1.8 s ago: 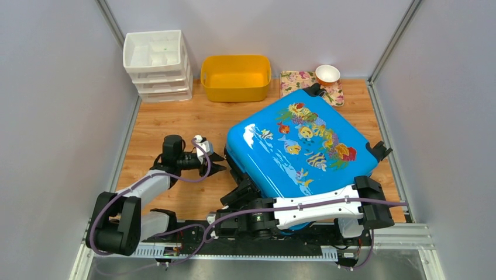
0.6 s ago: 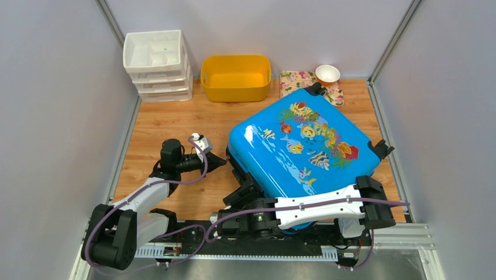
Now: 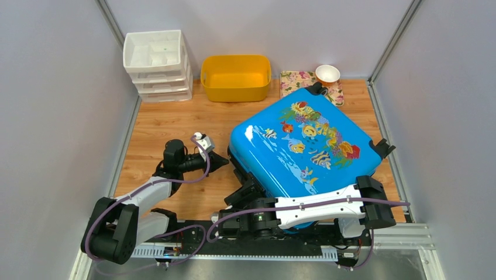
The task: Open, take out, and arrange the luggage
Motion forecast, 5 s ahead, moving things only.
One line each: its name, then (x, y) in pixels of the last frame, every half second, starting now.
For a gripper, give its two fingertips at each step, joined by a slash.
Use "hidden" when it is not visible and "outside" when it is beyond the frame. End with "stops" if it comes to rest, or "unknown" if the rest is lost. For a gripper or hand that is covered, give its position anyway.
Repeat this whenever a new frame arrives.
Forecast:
blue fish-print suitcase: (305, 155) (306, 155) (306, 155) (306, 155) (306, 155) (306, 155) (306, 155) (306, 155) (306, 155) (310, 161) (314, 163)
robot's left gripper: (229, 162)/(229, 162) (231, 161)/(231, 161) (225, 152)/(225, 152) (233, 138)/(233, 138) (254, 123)/(254, 123) (276, 111)/(276, 111) (252, 94)/(255, 106) (226, 112)/(233, 122) (211, 148)/(221, 154) (211, 132)/(221, 138) (231, 120)/(239, 128)
robot's right gripper: (258, 191)/(251, 179) (259, 190)/(252, 179) (259, 190)/(253, 180) (260, 191)/(254, 181) (261, 192)/(255, 182) (262, 194)/(256, 182) (260, 187)/(252, 163) (303, 113)/(324, 92) (374, 115)/(400, 110) (384, 147)/(409, 148) (391, 171)/(417, 176)

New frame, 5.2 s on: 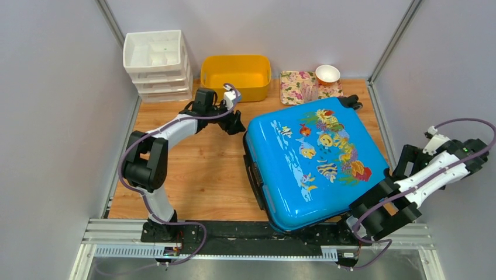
blue fish-print suitcase: (315, 162) (335, 155) (335, 155) (324, 154) (306, 155) (289, 158) (265, 152) (256, 149) (256, 149) (253, 152) (250, 156)
robot's left gripper: (237, 121)/(244, 129) (238, 114)/(245, 123) (241, 108)/(248, 116) (223, 125)/(231, 131) (213, 155)/(221, 157) (212, 165)/(220, 165) (216, 126)/(223, 125) (165, 106)/(176, 103) (177, 154)/(186, 147) (182, 162)/(187, 155) (190, 133)/(193, 125)
robot's right gripper: (395, 176)/(421, 184) (406, 176)/(434, 185) (418, 146)/(440, 150) (383, 137)/(396, 137) (343, 141)/(354, 139) (350, 171)/(361, 167) (328, 169)/(336, 158) (307, 183)/(313, 167) (339, 95)/(359, 88) (325, 127)/(337, 122) (321, 151)/(331, 145)

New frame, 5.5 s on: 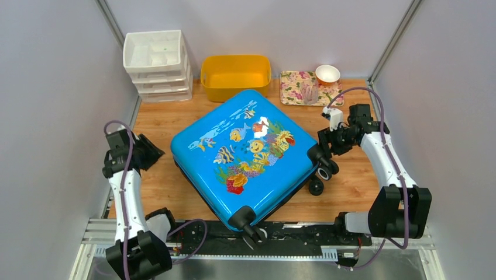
blue fish-print suitcase: (246, 160) (247, 154) (237, 146) stops
robot's left gripper: (158, 158)/(164, 152) (182, 160)/(188, 154) (178, 124)/(186, 117) (178, 121)/(186, 117) (177, 121)/(186, 117) (177, 122)/(186, 118) (176, 123)/(186, 120) (176, 124)/(186, 121) (177, 125)/(186, 122) (177, 126)/(187, 124) (182, 135)/(190, 132)
robot's right gripper: (318, 157)/(330, 151) (318, 168)/(327, 160) (299, 178)/(305, 165) (310, 165)/(315, 148) (307, 156)/(304, 140) (298, 162)/(294, 147) (307, 169)/(303, 154) (300, 169)/(296, 156) (299, 166)/(298, 161) (301, 166)/(301, 166) (302, 183)/(302, 183)

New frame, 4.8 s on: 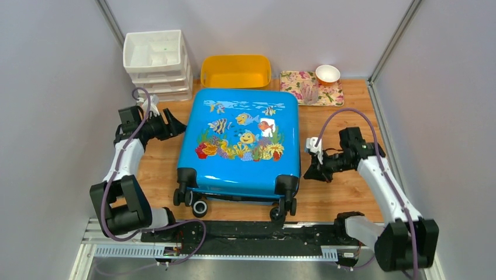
blue fish-print suitcase: (239, 148) (239, 148) (234, 144) (230, 141) (230, 138) stops
robot's left gripper: (180, 131)/(189, 128) (175, 113)/(186, 113) (232, 168)/(231, 174) (237, 203)/(235, 206) (247, 197)/(247, 197) (248, 193)/(248, 193) stops
robot's right gripper: (304, 178)/(304, 178) (299, 180)/(299, 180) (291, 170)/(291, 170) (291, 160)/(291, 160) (294, 167)/(294, 167) (290, 170)/(292, 168) (287, 176)/(293, 170) (294, 174)/(302, 161) (292, 174)/(295, 159) (291, 176)/(290, 165) (291, 167)/(291, 167)

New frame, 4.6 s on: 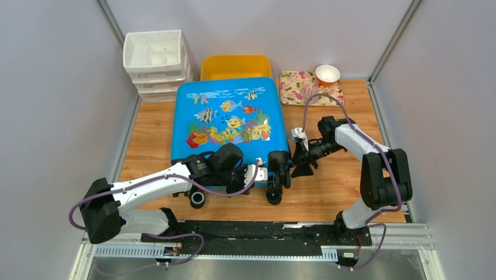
blue fish-print suitcase: (229, 135) (229, 135) (230, 135) (230, 133) (229, 131) (229, 130) (229, 128) (232, 127) stops
robot's left gripper: (248, 191)/(248, 192) (248, 191)/(248, 192) (252, 191)/(252, 191) (259, 186)/(259, 186) (263, 184)/(263, 184) (250, 161)/(252, 166) (264, 166)/(264, 166) (275, 162)/(275, 162) (277, 162)/(277, 162) (283, 161)/(283, 161) (286, 164)/(286, 164)
robot's right gripper: (292, 176)/(290, 167) (292, 167)/(292, 167) (292, 172)/(292, 172) (281, 180)/(281, 180) (280, 178)/(280, 178) (281, 175)/(281, 175) (281, 171)/(281, 171) (286, 167)/(286, 167) (286, 166)/(286, 166) (286, 162)/(286, 162) (284, 167)/(284, 167)

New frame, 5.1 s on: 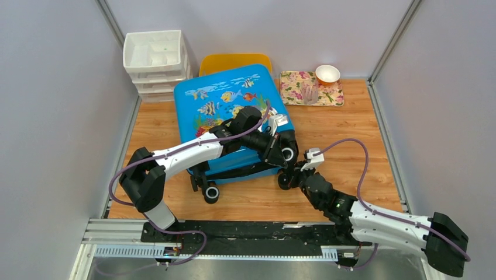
blue fish-print suitcase: (234, 125) (230, 125) (229, 126) (230, 126) (236, 125) (245, 128) (252, 128) (254, 128) stops
robot's left gripper: (286, 164)/(286, 164) (293, 154)/(294, 155) (225, 123)/(230, 127) (164, 156)/(169, 158) (180, 164)/(184, 167) (187, 166)/(190, 169) (196, 168)/(199, 170) (201, 173)/(203, 174) (202, 174)/(204, 174) (201, 173)/(208, 175) (194, 163)/(201, 164)
robot's right gripper: (283, 167)/(283, 167) (275, 169)/(275, 169) (270, 173)/(270, 173) (268, 173)/(268, 173) (267, 170)/(267, 170) (256, 183)/(256, 183) (233, 186)/(233, 186) (216, 187)/(216, 187) (204, 183)/(204, 183) (189, 189)/(196, 182) (182, 223)/(191, 200)

